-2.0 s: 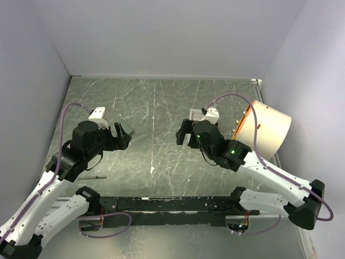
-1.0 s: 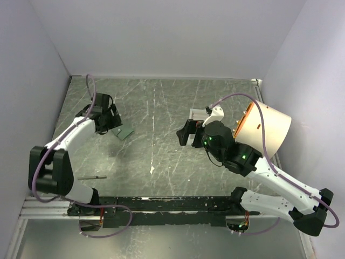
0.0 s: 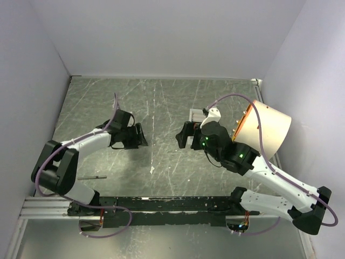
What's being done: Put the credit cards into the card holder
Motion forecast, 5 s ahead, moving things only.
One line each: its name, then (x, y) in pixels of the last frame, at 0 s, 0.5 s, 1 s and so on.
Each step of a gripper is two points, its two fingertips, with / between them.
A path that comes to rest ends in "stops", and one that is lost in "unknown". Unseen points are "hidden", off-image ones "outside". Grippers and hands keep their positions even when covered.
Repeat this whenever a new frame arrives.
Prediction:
green card holder wallet: hidden (125, 130) (127, 133) (135, 142) (151, 150) (151, 151) (151, 151) (153, 152) stops
robot's left gripper: (138, 147)/(147, 144) (123, 123)/(134, 119) (113, 129)/(124, 125) (122, 142)/(127, 139) (143, 157)/(147, 155) (140, 146)/(147, 144) (139, 149)/(146, 147) (145, 157)/(150, 155) (142, 156)/(149, 154) (148, 154)/(148, 154) (149, 154)/(149, 154)
robot's right gripper: (177, 135)/(196, 135) (178, 137)/(197, 137) (178, 137)/(197, 137) (178, 137)/(197, 137) (174, 141)/(192, 142) (170, 145)/(187, 146) (169, 146)/(186, 147) (167, 147)/(183, 148) (164, 149)/(179, 149) (162, 150)/(177, 149) (157, 154)/(165, 154)

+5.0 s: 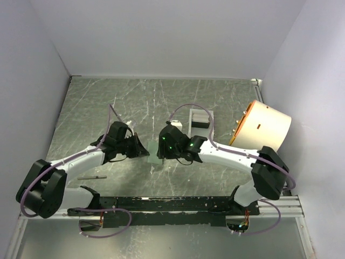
green card holder wallet: (155, 153) (156, 159) (156, 159) (157, 159) (157, 160) (159, 162) (155, 161) (155, 161) (146, 160) (149, 162) (151, 163)
robot's left gripper: (149, 154)/(149, 154) (149, 159)/(149, 159) (149, 160)/(149, 160) (150, 160)/(150, 160) (150, 160)/(150, 160) (147, 163)/(151, 161) (141, 156)/(149, 153) (138, 156)/(147, 154) (131, 151)/(140, 149) (133, 154)/(140, 152) (135, 158)/(141, 156)
robot's right gripper: (158, 154)/(166, 154) (156, 157)/(162, 157) (155, 160)/(159, 159) (159, 158)/(161, 157) (167, 156)/(168, 156) (171, 158)/(171, 158) (160, 152)/(161, 152) (160, 154)/(161, 154) (152, 153)/(153, 153) (169, 162)/(169, 162) (173, 163)/(174, 163)

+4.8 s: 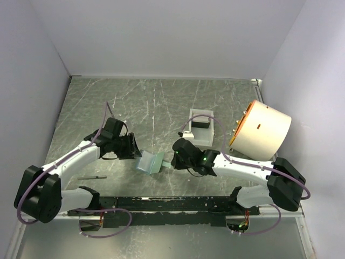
green card holder wallet: (150, 162) (153, 163) (155, 164) (155, 164) (157, 164) stops
robot's left gripper: (134, 157)/(141, 155) (135, 158)/(140, 156) (135, 160)/(141, 158) (138, 161)/(144, 159) (142, 161)/(147, 159) (146, 159)/(150, 158) (147, 159)/(150, 158) stops
robot's right gripper: (172, 163)/(173, 163) (176, 165)/(176, 165) (177, 166)/(178, 166) (177, 167)/(178, 166) (177, 167)/(178, 167) (177, 167)/(178, 167) (177, 167)/(178, 167) (177, 167)/(178, 167) (172, 164)/(177, 163) (156, 152)/(163, 153) (146, 154)/(151, 155)

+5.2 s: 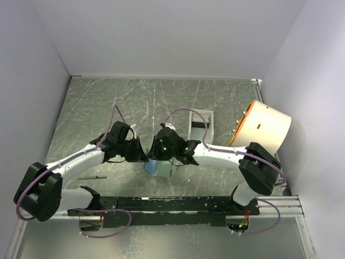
robot's right gripper: (148, 156)/(152, 156) (162, 166)/(166, 166) (166, 166)/(170, 165) (166, 149)/(173, 147) (184, 120)/(190, 118) (197, 121)/(203, 116) (197, 126)/(200, 120) (199, 126)/(202, 119) (200, 125)/(203, 119) (201, 123)/(204, 117) (202, 121)/(203, 118)

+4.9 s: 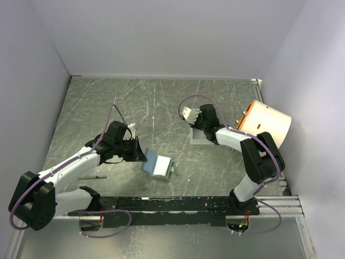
green card holder wallet: (157, 165) (157, 165) (157, 165) (160, 162) (165, 161) (163, 167) (161, 167) stops
black credit card: hidden hidden hidden hidden (187, 109) (179, 141) (166, 158) (170, 162) (172, 164) (169, 165) (166, 164)
robot's left gripper: (147, 160)/(147, 160) (147, 160)/(147, 160) (147, 160)/(147, 160) (148, 159)/(148, 159) (154, 157)/(154, 157) (152, 164)/(152, 164) (148, 166)/(151, 165) (146, 165)/(148, 165) (144, 166)/(145, 165) (144, 167)/(144, 167) (144, 169)/(144, 169)
robot's right gripper: (202, 121)/(204, 118) (203, 121)/(204, 119) (203, 118)/(204, 117) (202, 108)/(203, 107) (190, 111)/(191, 111) (182, 143)/(183, 143) (169, 158)/(170, 159) (173, 163)/(173, 163) (175, 164)/(176, 165) (172, 166)/(173, 166) (169, 164)/(169, 164)

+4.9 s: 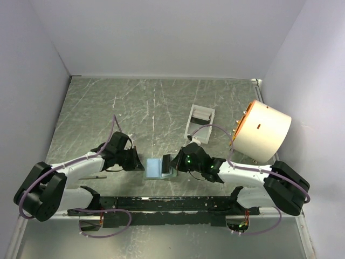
black credit card: (166, 163) (165, 164) (164, 166) (164, 167) (163, 168) (161, 168) (160, 168) (160, 168) (158, 168) stops
robot's right gripper: (169, 164)/(170, 164) (168, 165)/(168, 165) (167, 166)/(167, 166) (167, 168)/(168, 168) (168, 169)/(168, 169) (166, 168)/(166, 168) (164, 169)/(165, 169) (161, 168)/(167, 169) (158, 168)/(164, 169) stops

